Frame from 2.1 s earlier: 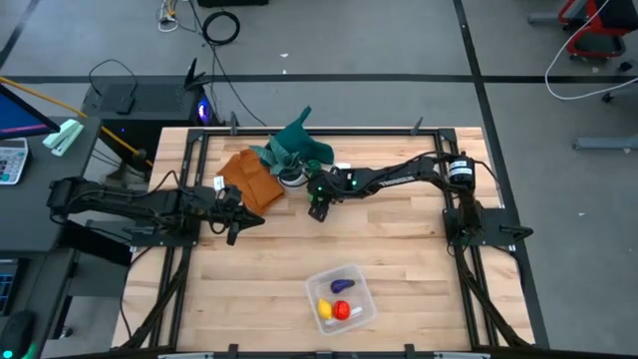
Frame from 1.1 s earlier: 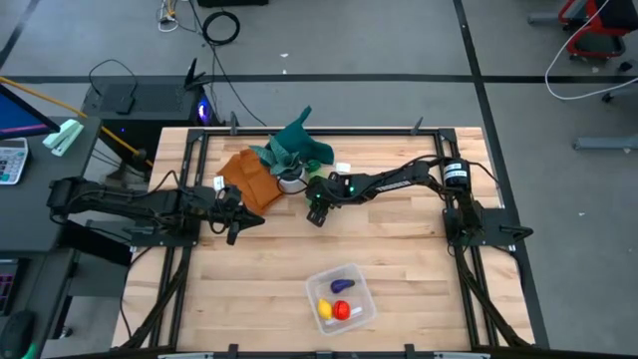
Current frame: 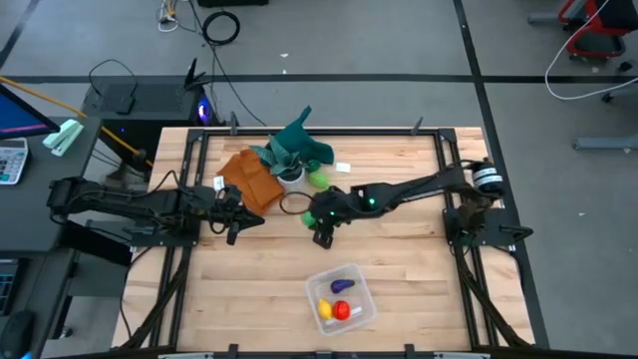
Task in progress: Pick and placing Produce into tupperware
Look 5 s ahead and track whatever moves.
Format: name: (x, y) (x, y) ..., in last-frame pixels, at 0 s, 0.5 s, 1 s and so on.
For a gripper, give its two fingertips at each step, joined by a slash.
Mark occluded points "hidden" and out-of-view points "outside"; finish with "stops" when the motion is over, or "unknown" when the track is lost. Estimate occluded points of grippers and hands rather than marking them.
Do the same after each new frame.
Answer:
round green toy cabbage: (311, 218) (323, 260) (333, 294) (335, 295) stops
robot's right gripper: (310, 226)/(313, 216) (323, 275)/(324, 264) (338, 301)/(337, 288) (341, 303)/(340, 291) (343, 305)/(342, 291) (345, 297)/(345, 282) (354, 272)/(355, 258) (332, 219)/(337, 207) (332, 205)/(339, 196) (330, 187)/(339, 176) (327, 190)/(336, 172)

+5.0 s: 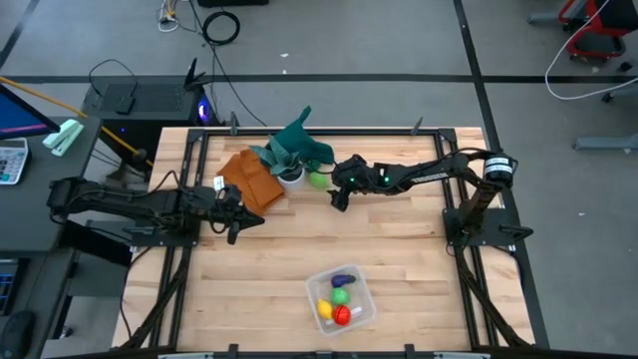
light green oval toy vegetable: (319, 179) (319, 179) (318, 179) (318, 178) (317, 178) (317, 178) (317, 178) (317, 178) hidden hidden (327, 269)
robot's right gripper: (327, 190)/(336, 172) (324, 191)/(333, 175) (318, 187)/(327, 171) (317, 186)/(327, 171) (315, 182)/(322, 170) (317, 183)/(322, 174) (317, 183)/(322, 175) (315, 187)/(319, 178) (314, 193)/(318, 182) (311, 222)/(311, 209) (327, 263)/(326, 251)

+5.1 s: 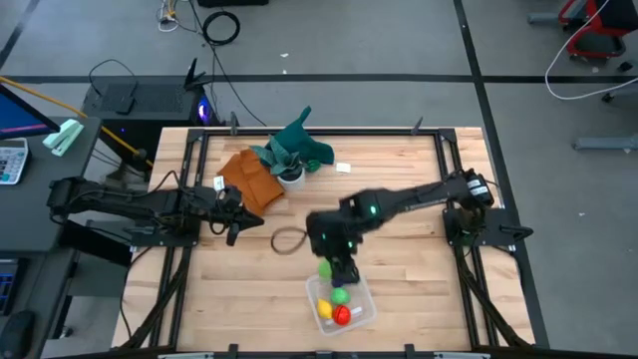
light green oval toy vegetable: (327, 269) (331, 299) (329, 298) (327, 292) stops
robot's right gripper: (334, 275)/(332, 263) (339, 306)/(336, 292) (334, 305)/(332, 292) (332, 295)/(330, 282) (332, 296)/(330, 282) (333, 300)/(330, 283) (333, 298)/(331, 281) (352, 276)/(351, 259) (358, 253)/(363, 240) (343, 205)/(350, 195) (346, 184)/(352, 174)

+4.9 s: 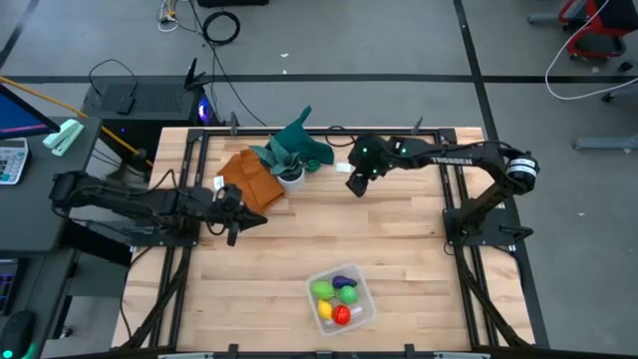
robot's left gripper: (267, 221)/(267, 221) (290, 240)/(290, 240) (315, 220)/(315, 220) (314, 223)/(314, 224) (304, 221)/(305, 222) (298, 225)/(299, 226) stops
robot's right gripper: (345, 184)/(352, 175) (344, 190)/(349, 181) (342, 187)/(344, 176) (336, 190)/(337, 179) (326, 191)/(324, 175) (319, 180)/(319, 164) (320, 181)/(320, 164) (319, 176)/(320, 160) (315, 175)/(315, 159) stops

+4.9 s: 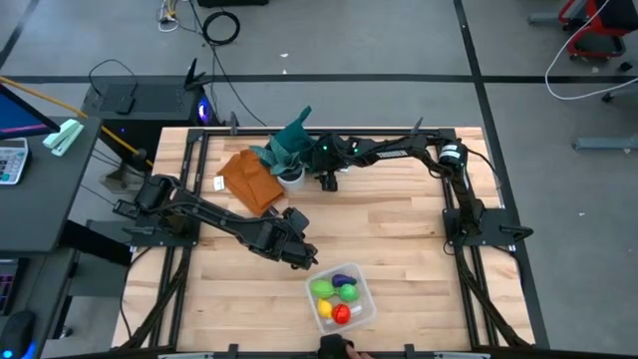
dark green toy pepper: hidden hidden hidden hidden (325, 172) (337, 180) (352, 209) (360, 259) (347, 291) (335, 298) (334, 297)
robot's left gripper: (299, 228)/(301, 229) (301, 231)/(302, 231) (301, 231)/(302, 231) (301, 231)/(302, 232) (301, 231)/(302, 232) (303, 231)/(303, 232) (304, 235)/(304, 235) (299, 254)/(300, 255) (288, 279)/(289, 280) (282, 286)/(282, 288) (281, 287)/(281, 288)
robot's right gripper: (315, 178)/(315, 162) (312, 177)/(312, 162) (312, 174)/(312, 164) (313, 171)/(313, 162) (323, 174)/(323, 165) (339, 183)/(339, 174) (355, 213)/(353, 205) (370, 267)/(367, 256) (351, 299)/(350, 287) (339, 306)/(337, 295) (339, 305)/(337, 292)

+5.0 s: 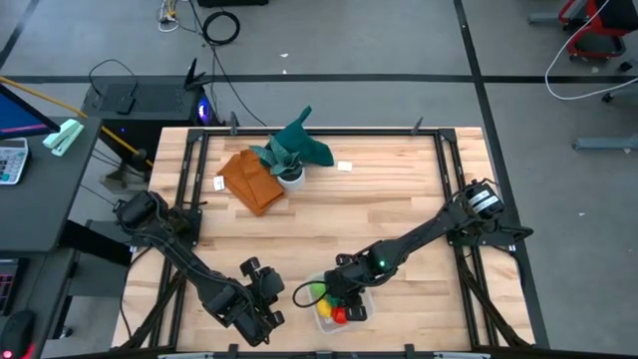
robot's left gripper: (281, 287)/(281, 288) (281, 286)/(282, 287) (281, 286)/(282, 288) (281, 283)/(282, 285) (286, 273)/(286, 273) (291, 262)/(291, 263) (302, 254)/(302, 255) (308, 239)/(308, 240) (315, 233)/(315, 233) (345, 209)/(345, 210) (324, 207)/(324, 207)
robot's right gripper: (339, 305)/(337, 292) (339, 304)/(337, 290) (345, 301)/(341, 284) (353, 257)/(351, 249) (370, 215)/(370, 215) (396, 198)/(396, 198) (414, 191)/(414, 191) (412, 191)/(412, 191) (406, 194)/(406, 194) stops

